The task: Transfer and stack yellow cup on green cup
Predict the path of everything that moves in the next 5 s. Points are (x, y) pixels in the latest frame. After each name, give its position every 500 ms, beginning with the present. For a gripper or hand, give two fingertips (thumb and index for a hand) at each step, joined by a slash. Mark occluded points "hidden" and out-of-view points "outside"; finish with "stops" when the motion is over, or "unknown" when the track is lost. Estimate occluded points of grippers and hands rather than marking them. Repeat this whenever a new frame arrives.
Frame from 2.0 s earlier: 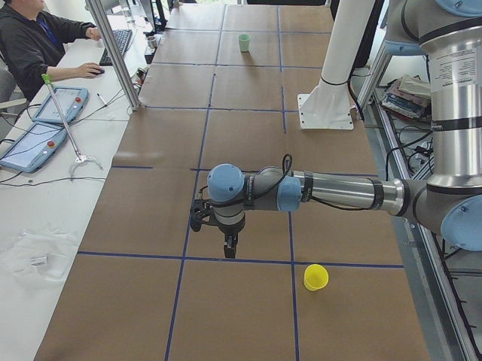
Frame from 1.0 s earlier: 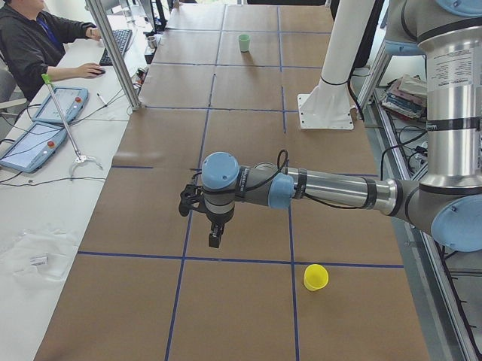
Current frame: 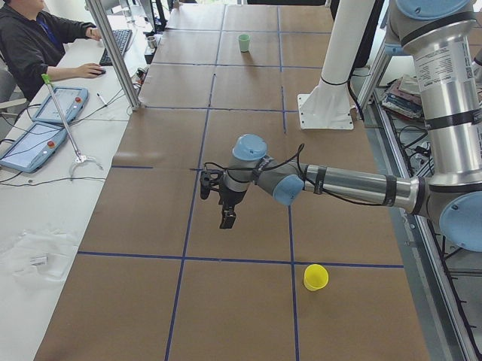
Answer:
hand on the right: (96, 39)/(101, 37) (102, 39)/(109, 36) (108, 38)/(117, 36) (110, 38)/(119, 36) (100, 38)/(107, 36) (95, 39)/(100, 37) stops
robot's left gripper: (222, 228)/(221, 206) (242, 237)/(234, 218) (259, 252)/(243, 236) (278, 254)/(256, 244) (307, 250)/(281, 245) (315, 257)/(290, 254) (328, 264)/(304, 262) (332, 270)/(307, 268) (332, 274)/(307, 272) (332, 283)/(307, 281) (333, 288)/(307, 286)

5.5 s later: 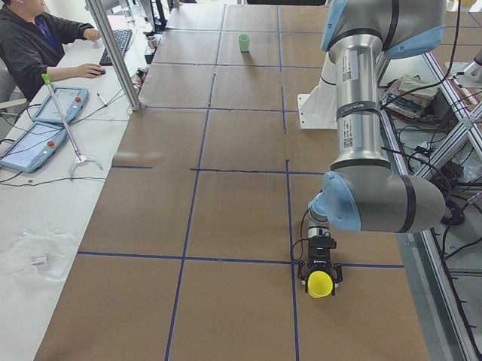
yellow cup: (319, 284) (304, 288) (289, 292) (254, 281) (205, 261) (161, 230) (134, 165) (146, 112) (166, 82) (185, 73) (194, 71)
hand on the left: (99, 67)/(105, 71) (99, 67)/(105, 71) (99, 67)/(105, 71) (98, 67)/(104, 70) (98, 66)/(103, 69) (95, 65)/(100, 67) (86, 61)/(92, 58) outside outside outside outside
hand on the right: (94, 40)/(99, 38) (92, 40)/(98, 38) (90, 39)/(96, 38) (87, 39)/(92, 38) (83, 39)/(87, 39) (73, 38)/(78, 38) (43, 33)/(51, 34) outside outside outside outside
robot's left gripper: (332, 296)/(307, 293) (325, 301)/(305, 298) (303, 307)/(283, 303) (263, 310)/(243, 304) (212, 292)/(194, 282) (163, 253)/(152, 239) (133, 183)/(128, 168) (134, 125)/(136, 113) (168, 93)/(172, 83) (183, 84)/(186, 75) (190, 80)/(192, 71)
robot's right gripper: (249, 4)/outside (249, 4)/outside (249, 4)/outside (249, 4)/outside (249, 5)/outside (249, 5)/outside (248, 7)/(247, 1) (245, 9)/(243, 2) (236, 12)/(233, 7) (222, 17)/(220, 12) (214, 27)/(214, 23)

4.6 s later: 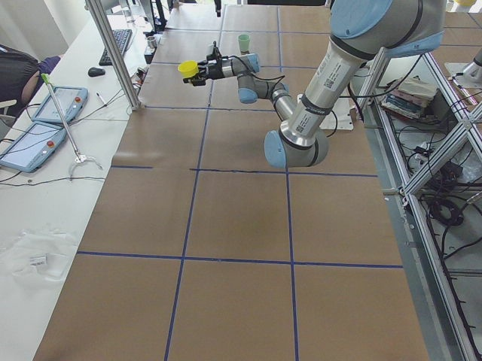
yellow cup: (190, 71) (195, 71) (200, 70) (205, 70) stops
robot's left gripper: (184, 82)/(187, 73) (191, 79)/(193, 72) (195, 77)/(197, 70) (200, 79)/(202, 72) stops
robot's right gripper: (220, 19)/(218, 14) (212, 30)/(212, 26) (196, 42)/(199, 37) (192, 52)/(196, 44) (194, 58)/(198, 49) (195, 58)/(199, 49) (198, 60)/(202, 51) (205, 69)/(208, 60) (206, 70)/(208, 62) stops

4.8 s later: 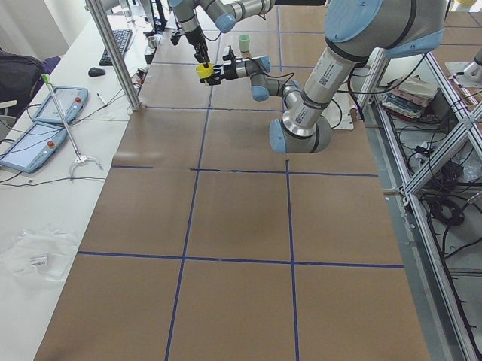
yellow cup: (206, 73) (206, 73) (206, 73) (204, 72) (203, 70) (191, 53) (192, 48) (200, 40) (215, 30) (230, 25) (237, 26)
hand on the left: outside outside outside outside outside outside outside outside (19, 52)/(24, 49) (37, 71)/(42, 75) (41, 78)/(45, 82)
robot's left gripper: (200, 82)/(202, 75) (200, 82)/(202, 75) (200, 82)/(202, 75) (200, 83)/(203, 74) (201, 84)/(204, 74) (201, 86)/(204, 76) (198, 88)/(201, 78) (185, 90)/(191, 81) (180, 104)/(185, 93) (181, 113)/(186, 101) (181, 114)/(186, 102)
robot's right gripper: (207, 69)/(208, 64) (206, 71)/(207, 66) (206, 70)/(207, 68) (206, 69)/(206, 69) (204, 66)/(204, 66) (192, 48)/(192, 48) (191, 43)/(191, 43) (201, 37)/(201, 37) (215, 26)/(215, 26) (230, 21)/(230, 21) (239, 23)/(239, 23)

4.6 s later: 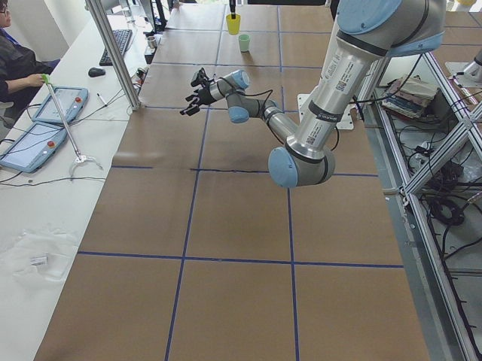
yellow cup: (233, 24) (238, 26) (242, 28) (243, 34) (244, 38) stops
hand on the left: (41, 75)/(46, 80) (40, 79)/(44, 83) (39, 83)/(43, 85) (35, 86)/(39, 89) (32, 90)/(36, 93) (31, 93)/(34, 96) (29, 97)/(32, 99) stops
robot's left gripper: (181, 114)/(186, 101) (181, 114)/(187, 102) (182, 114)/(187, 102) (183, 114)/(188, 102) (183, 114)/(188, 102) (186, 119)/(191, 107) (186, 135)/(193, 124) (179, 163)/(189, 150) (177, 195)/(185, 176) (190, 231)/(199, 210) (209, 249)/(216, 225)
robot's right gripper: (233, 21)/(233, 21) (240, 23)/(240, 23) (242, 25)/(241, 24) (242, 25)/(242, 25) (242, 27)/(240, 23) (242, 25)/(240, 18) (247, 14)/(244, 7) (254, 7)/(253, 0) stops

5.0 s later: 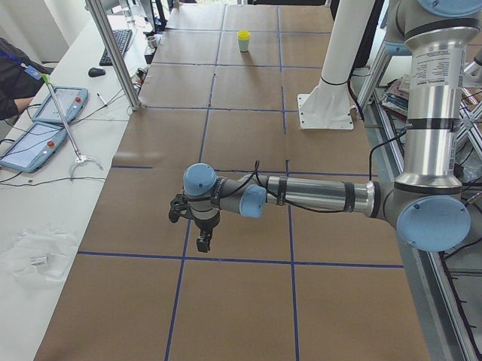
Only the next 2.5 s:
robot's left gripper: (208, 248)/(215, 225) (225, 256)/(229, 231) (231, 262)/(233, 236) (232, 262)/(235, 236) stops

